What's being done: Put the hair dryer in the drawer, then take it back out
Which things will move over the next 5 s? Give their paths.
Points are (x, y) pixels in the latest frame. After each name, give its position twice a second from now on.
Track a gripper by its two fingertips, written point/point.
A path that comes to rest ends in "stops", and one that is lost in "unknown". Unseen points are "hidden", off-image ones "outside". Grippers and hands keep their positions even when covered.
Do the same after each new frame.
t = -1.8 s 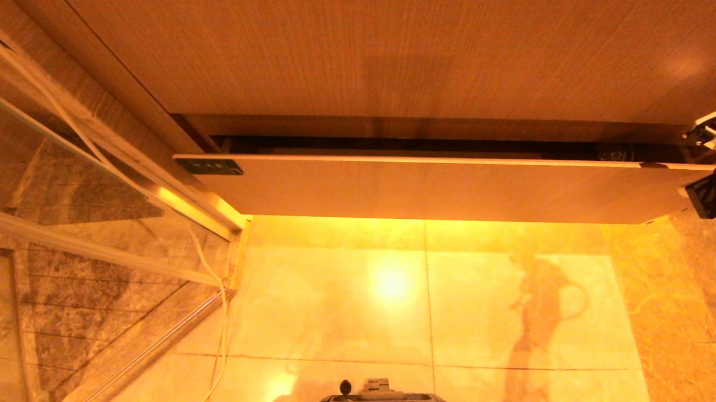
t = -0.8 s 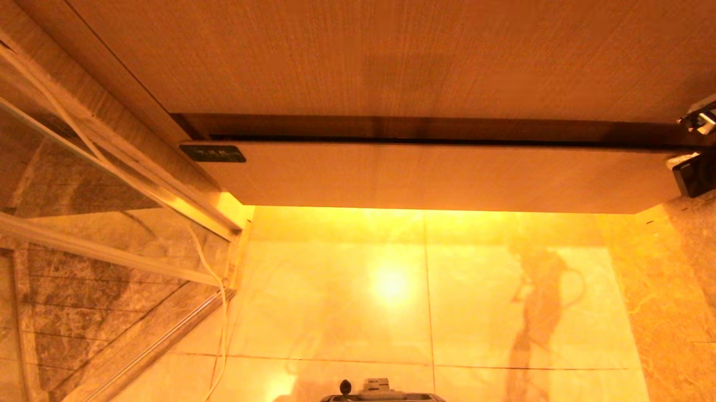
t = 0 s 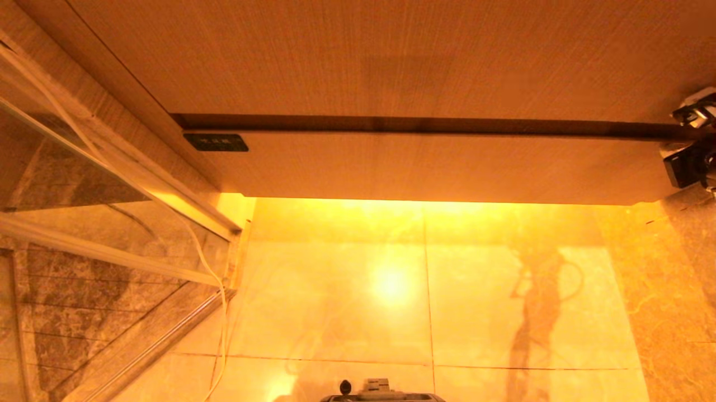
robot's right gripper: (659, 140)/(661, 139) (653, 134)/(655, 133) (656, 170)/(657, 169) (670, 218)/(671, 217) (632, 211)/(632, 209) (657, 245)/(653, 182) (586, 231)/(579, 158) (546, 178)/(556, 113) (538, 184)/(546, 121) (520, 176)/(531, 116) (510, 172)/(522, 116)

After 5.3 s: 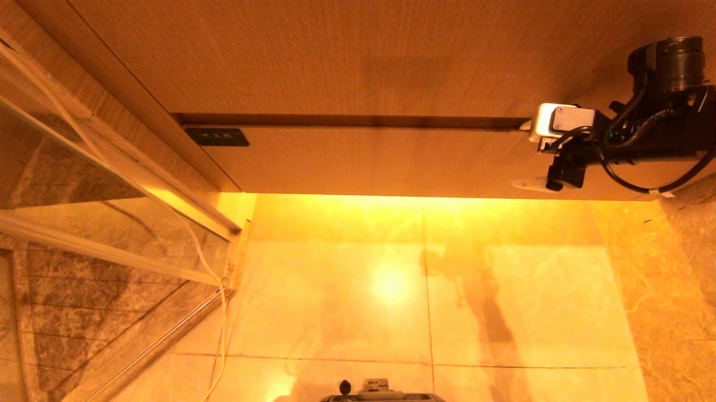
robot's right gripper: (508, 169)/(521, 114) (508, 172)/(519, 118) (513, 188)/(520, 134) (523, 187)/(530, 129) (541, 193)/(548, 128) (535, 203)/(539, 137) (521, 188)/(532, 125) (512, 178)/(528, 117) (506, 174)/(524, 115) (500, 171)/(519, 114) (498, 178)/(516, 123)

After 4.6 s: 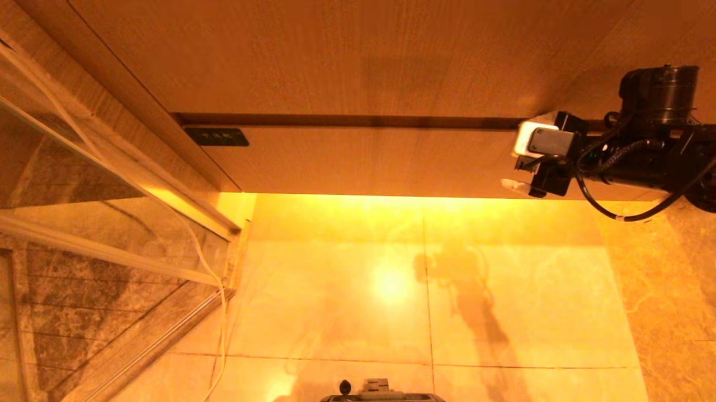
wooden drawer: (447, 162) (447, 163) (447, 170) (447, 192) (447, 210) (447, 212) (447, 215) (447, 223) (447, 234) (447, 255) (447, 270)
white hair dryer: hidden hidden hidden hidden (603, 176) (604, 178) (606, 182) (611, 194) (617, 210) (623, 231) (628, 245)
robot's right gripper: (499, 171)/(519, 115) (497, 180)/(514, 125) (509, 208)/(518, 154) (520, 223)/(525, 167) (567, 242)/(564, 178) (600, 207)/(606, 136) (623, 187)/(637, 114) (653, 188)/(671, 108) (698, 193)/(715, 119) outside outside

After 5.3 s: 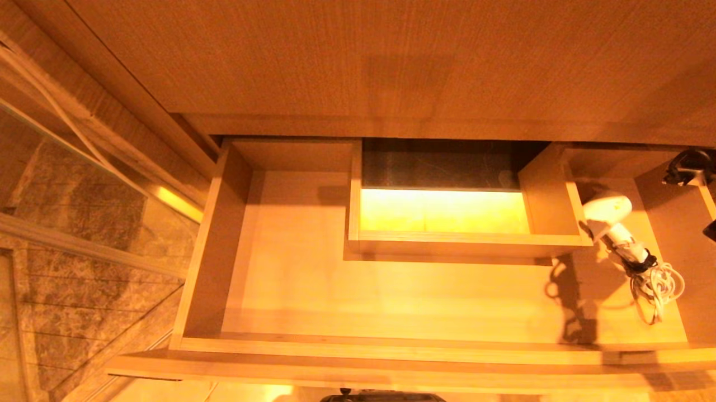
white hair dryer: (629, 246) (629, 246) (629, 246) (629, 246) (629, 246) (628, 248) (638, 246) (648, 243) hidden hidden hidden
robot's right gripper: (712, 227)/(713, 226) (667, 260)/(694, 239) (597, 246)/(624, 223) (596, 247)/(623, 219) (592, 249)/(620, 222) (598, 245)/(613, 231) (606, 240)/(618, 229) (650, 224)/(664, 210) outside outside outside

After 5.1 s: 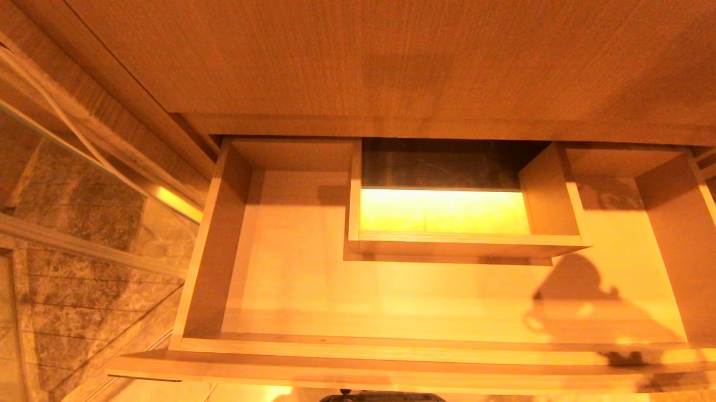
wooden drawer: (447, 270) (447, 270) (447, 270) (447, 270) (447, 270) (447, 270) (447, 270) (449, 281) (450, 291) stops

